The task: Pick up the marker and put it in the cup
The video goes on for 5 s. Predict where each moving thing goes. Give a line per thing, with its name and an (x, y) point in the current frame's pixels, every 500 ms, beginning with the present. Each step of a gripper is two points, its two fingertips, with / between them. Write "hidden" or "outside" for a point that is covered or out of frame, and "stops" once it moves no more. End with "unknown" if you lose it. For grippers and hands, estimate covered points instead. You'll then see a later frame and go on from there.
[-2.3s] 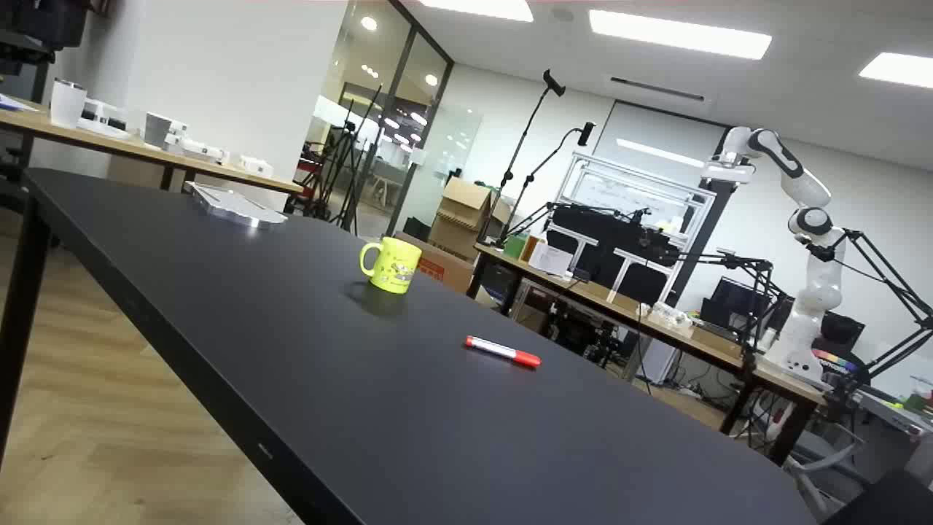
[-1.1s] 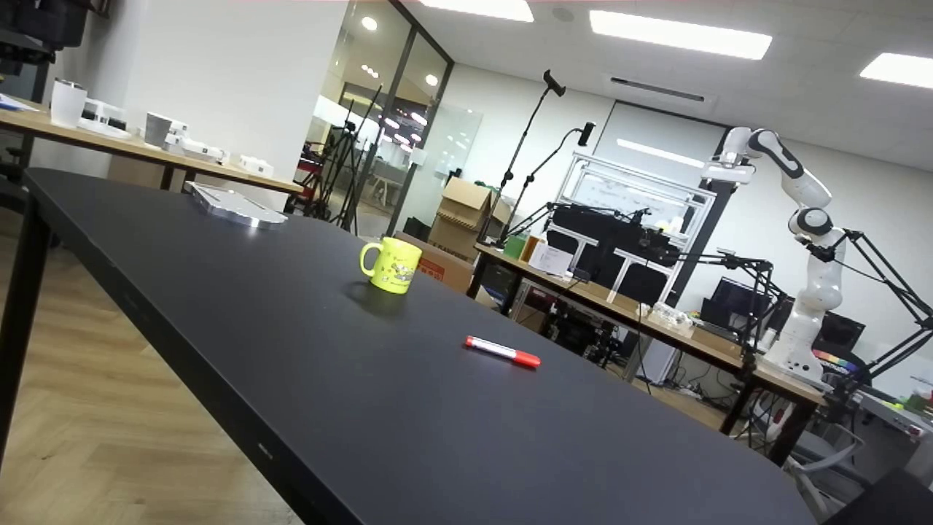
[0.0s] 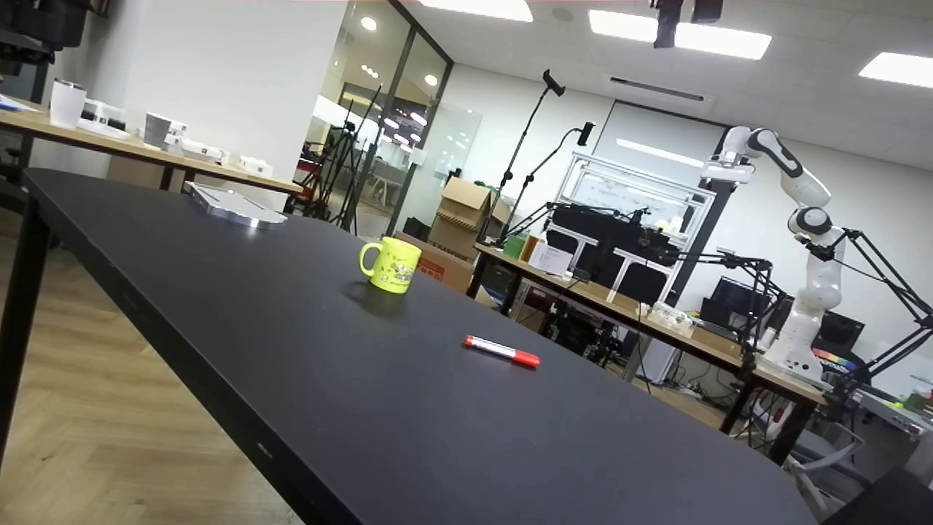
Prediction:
gripper: (706, 22)/(668, 46) (707, 30)/(670, 51) (710, 40)/(676, 55) (662, 146)/(644, 141) (588, 230)/(576, 221) (548, 269)/(540, 257) (523, 298)/(516, 285) (524, 300)/(518, 284) (509, 329)/(507, 310) (499, 344)/(500, 324) (495, 352)/(497, 331)

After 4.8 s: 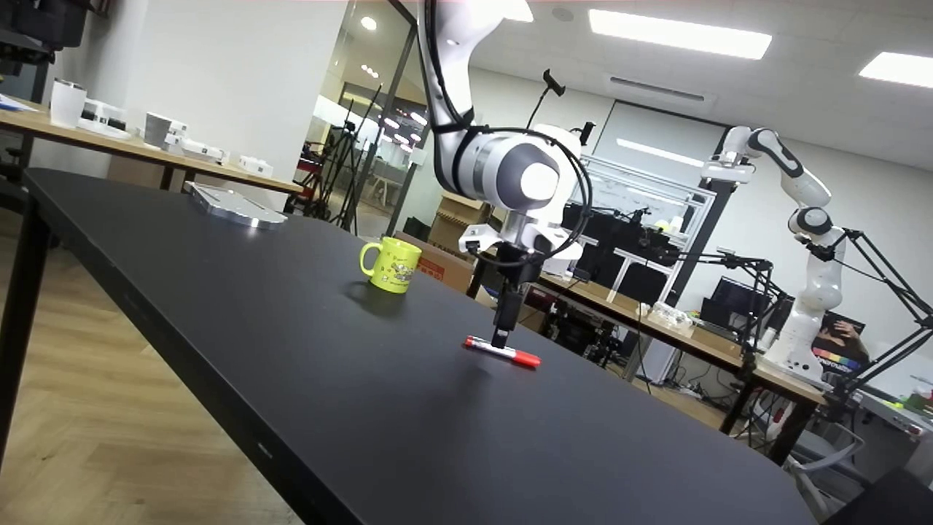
red and white marker: (503, 351) (503, 351) (500, 332) (497, 310) (490, 282) (457, 211) (445, 189) (445, 189) (426, 196) (400, 209) (391, 226)
gripper: (498, 347)/(499, 326) (493, 362)/(495, 342) (494, 362)/(495, 352) (481, 351)/(483, 349) (478, 278)/(480, 277) (445, 204)/(447, 203) (435, 182)/(437, 182) (434, 183)/(436, 182) (417, 184)/(419, 183) (390, 201)/(393, 200) (382, 219)/(385, 218)

